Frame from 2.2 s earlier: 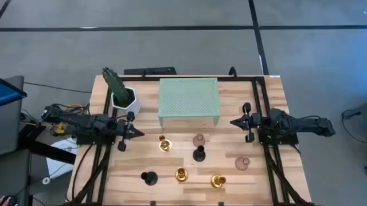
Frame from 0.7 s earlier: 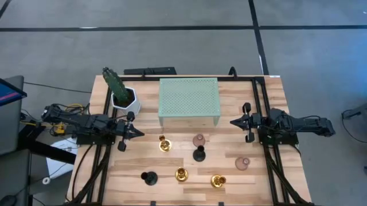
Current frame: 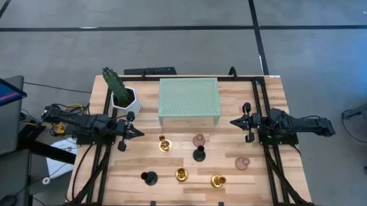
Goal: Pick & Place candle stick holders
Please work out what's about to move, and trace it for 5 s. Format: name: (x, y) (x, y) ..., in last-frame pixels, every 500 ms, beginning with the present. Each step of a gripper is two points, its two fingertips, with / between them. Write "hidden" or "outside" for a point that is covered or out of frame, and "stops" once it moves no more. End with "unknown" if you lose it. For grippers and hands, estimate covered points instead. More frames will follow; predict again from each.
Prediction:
robot's left gripper: (145, 135)/(145, 135) (145, 135)/(145, 135) (145, 135)/(145, 135) (145, 135)/(145, 135) (145, 135)/(145, 135) (145, 135)/(145, 135) (147, 134)/(147, 134) (154, 140)/(154, 141) (157, 146)/(157, 146) (159, 144)/(159, 144) (163, 145)/(162, 145)

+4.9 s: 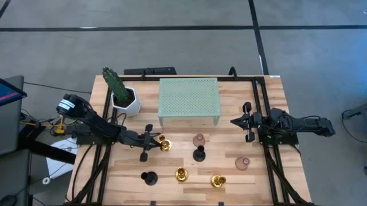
gold candlestick holder: (165, 144) (165, 144) (165, 144) (165, 144) (165, 143) (165, 143) (165, 135) (168, 114) (170, 91) (168, 80) (166, 79)
robot's left gripper: (162, 146)/(162, 146) (164, 140)/(163, 144) (166, 139)/(166, 146) (166, 141)/(166, 144) (166, 142)/(166, 143) (166, 142)/(166, 143) (168, 137)/(168, 138) (171, 113)/(171, 114) (173, 88)/(173, 88) (169, 78)/(170, 78) (166, 77)/(167, 78)

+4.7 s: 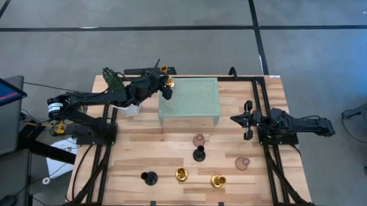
robot's left gripper: (168, 76)/(168, 76) (166, 78)/(167, 78) (169, 78)/(169, 79) (168, 78)/(171, 81) (167, 78)/(171, 82) (160, 96)/(163, 101) (158, 136)/(157, 140) (148, 150)/(148, 150) (140, 159)/(140, 159) (137, 165)/(137, 165) (140, 164)/(140, 164)

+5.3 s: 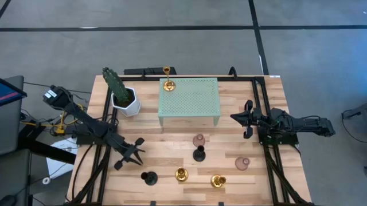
black candlestick holder: (149, 178) (149, 178) (149, 178) (149, 178) (151, 176) (156, 170) (161, 160) (169, 142) (180, 112) (188, 94) (191, 91)
robot's left gripper: (143, 164)/(141, 165) (147, 167)/(142, 172) (152, 174)/(147, 180) (153, 177)/(148, 182) (151, 179)/(150, 180) (157, 172)/(157, 172) (162, 160)/(162, 160) (170, 145)/(170, 146) (181, 108)/(181, 108) (192, 94)/(192, 94) (192, 92)/(192, 93)

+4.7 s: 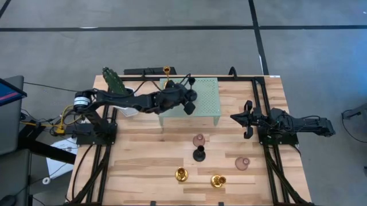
robot's left gripper: (192, 92)/(192, 92) (191, 93)/(191, 93) (190, 92)/(192, 94) (188, 89)/(191, 93) (182, 104)/(183, 107) (177, 115)/(177, 115) (163, 118)/(163, 118) (160, 121)/(160, 121) stops
robot's right gripper: (230, 116)/(230, 116) (230, 116)/(230, 116) (230, 116)/(230, 116) (230, 116)/(230, 116) (231, 116)/(231, 116) (219, 118)/(219, 118) (199, 115)/(199, 115) (190, 108)/(190, 108) (191, 102)/(191, 102) (187, 100)/(187, 100) (184, 96)/(184, 96)

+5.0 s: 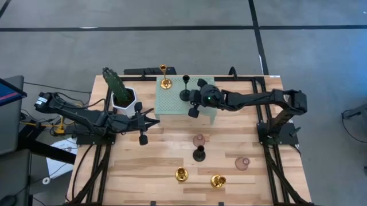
black candlestick holder: (186, 90) (186, 88) (186, 86) (187, 83) stops
robot's left gripper: (160, 121)/(160, 121) (160, 121)/(160, 121) (160, 121)/(160, 121) (160, 121)/(160, 121) (160, 121)/(160, 121) (160, 121)/(160, 121) (160, 121)/(160, 121) (159, 125)/(159, 125) (160, 128)/(160, 128) stops
robot's right gripper: (184, 96)/(184, 96) (185, 93)/(185, 93) (185, 88)/(185, 88) (185, 84)/(185, 84) (186, 81)/(186, 81) (186, 90)/(186, 90) (190, 95)/(190, 95) (207, 108)/(207, 108) (219, 128)/(219, 128) (219, 143)/(219, 143) (208, 149)/(208, 148)

